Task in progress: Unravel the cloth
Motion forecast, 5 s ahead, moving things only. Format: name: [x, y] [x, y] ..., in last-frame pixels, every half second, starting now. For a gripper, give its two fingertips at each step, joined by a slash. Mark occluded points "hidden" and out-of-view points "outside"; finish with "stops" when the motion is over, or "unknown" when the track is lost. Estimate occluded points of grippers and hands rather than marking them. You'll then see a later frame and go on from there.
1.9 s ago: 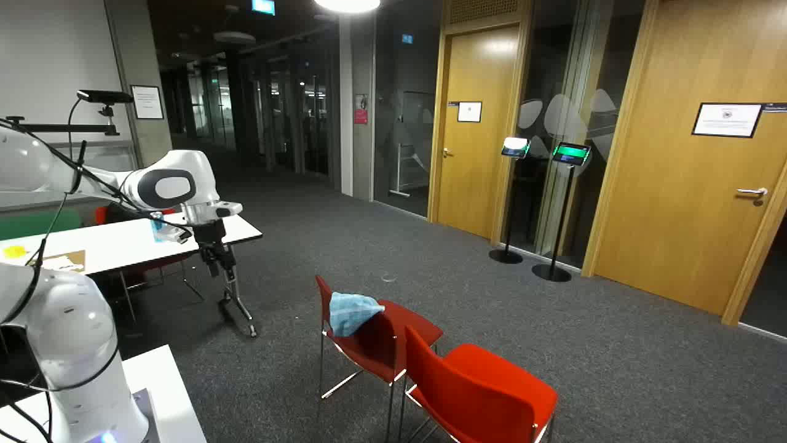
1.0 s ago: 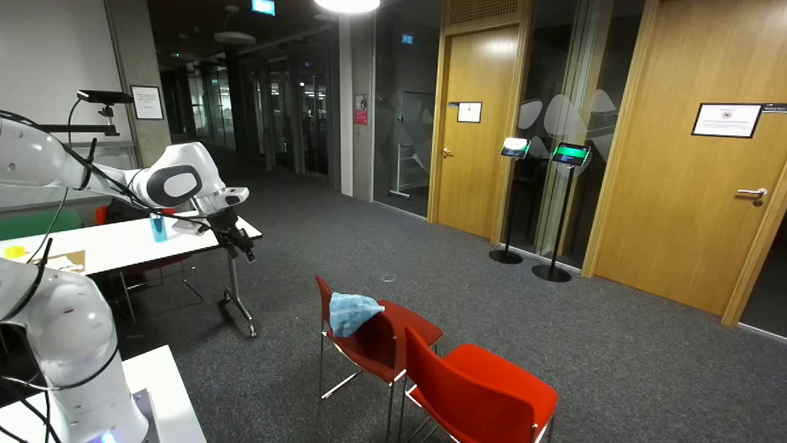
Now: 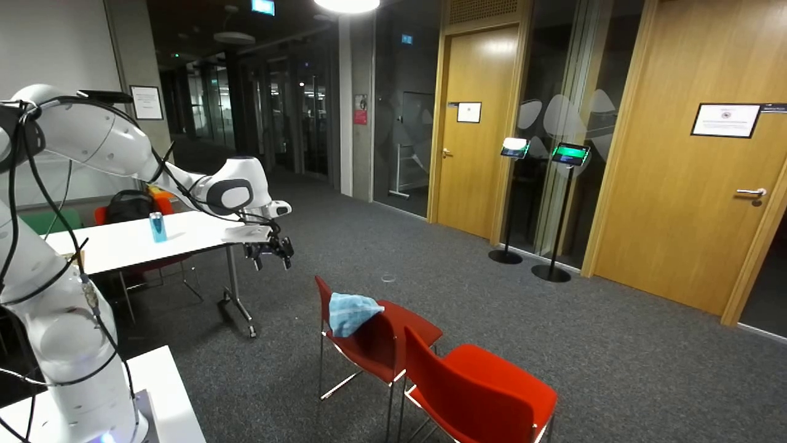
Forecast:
gripper: [288, 268]/[263, 268] [291, 269]/[265, 274] [302, 267]/[275, 276] [318, 268]/[293, 275] [325, 267]/[301, 273] [323, 265]/[299, 271] [326, 259]/[303, 268] [336, 263]/[314, 271] [345, 267]/[324, 274] [356, 277]/[335, 284] [357, 278]/[335, 283]

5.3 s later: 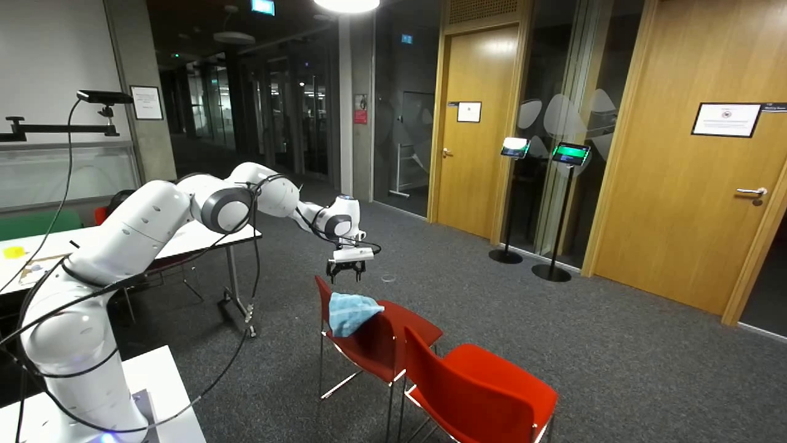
light blue cloth: [352, 313] [352, 313] [352, 313] [352, 313] [352, 313] [351, 303] [354, 280] [339, 268] [323, 267] [318, 280] [324, 309]
gripper: [358, 281]/[336, 284] [359, 289]/[338, 290] [360, 294]/[339, 294] [358, 297]/[340, 297] [353, 297]/[347, 297] [353, 287]/[352, 287] [354, 253]/[353, 253] [331, 234]/[330, 234] [307, 233]/[306, 233] [290, 246]/[289, 246] [289, 252]/[278, 254]

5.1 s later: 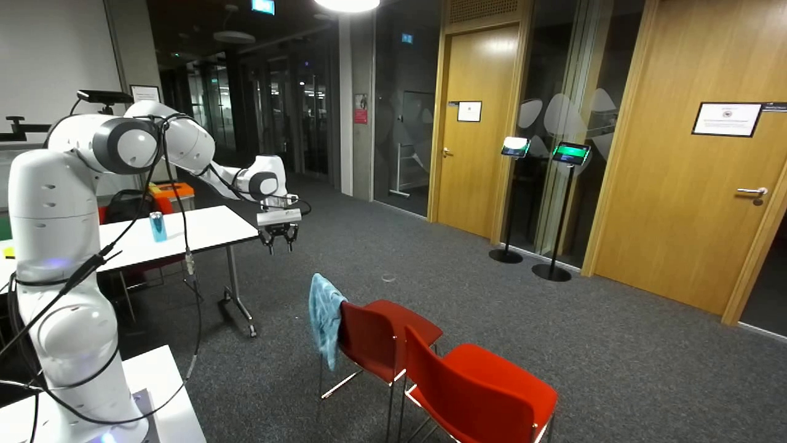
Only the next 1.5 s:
gripper: [290, 252]/[275, 254] [294, 248]/[270, 252] [299, 237]/[275, 242] [300, 232]/[278, 238]

